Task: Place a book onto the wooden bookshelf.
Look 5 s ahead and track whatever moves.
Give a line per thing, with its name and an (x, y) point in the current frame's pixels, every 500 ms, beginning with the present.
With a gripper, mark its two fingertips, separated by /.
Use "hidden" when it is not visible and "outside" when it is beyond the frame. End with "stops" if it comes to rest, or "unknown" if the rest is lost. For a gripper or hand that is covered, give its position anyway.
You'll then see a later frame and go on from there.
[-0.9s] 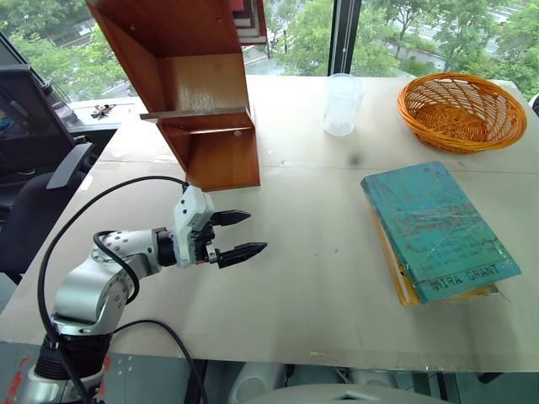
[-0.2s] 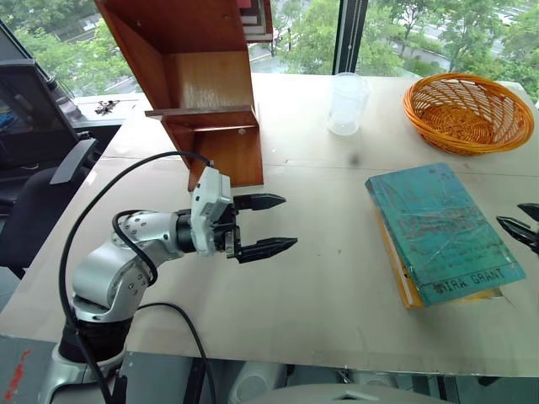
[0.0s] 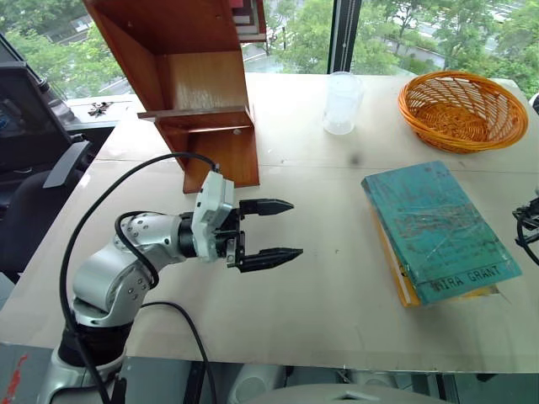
teal book: (436, 228) (436, 228) (415, 228) (415, 228) (415, 228) (410, 225) (362, 166) (313, 72) (244, 43) (194, 81) (192, 96)
left gripper: (295, 206)/(303, 251) (300, 211)/(307, 260) (288, 210)/(300, 252) (332, 216)/(342, 236) (375, 221)/(384, 219) (377, 222)/(382, 217) (328, 181)/(333, 177) (280, 77)/(282, 84) (233, 39)/(232, 53) (214, 77)/(216, 90) (198, 104)/(209, 131)
right gripper: (517, 209)/(512, 214) (486, 215)/(483, 221) (461, 216)/(459, 221) (489, 243)/(466, 259) (517, 269)/(473, 297) (514, 266)/(467, 296) (528, 213)/(485, 249) (503, 163)/(473, 207) (476, 142)/(453, 187) (458, 144)/(437, 189) (463, 137)/(443, 182)

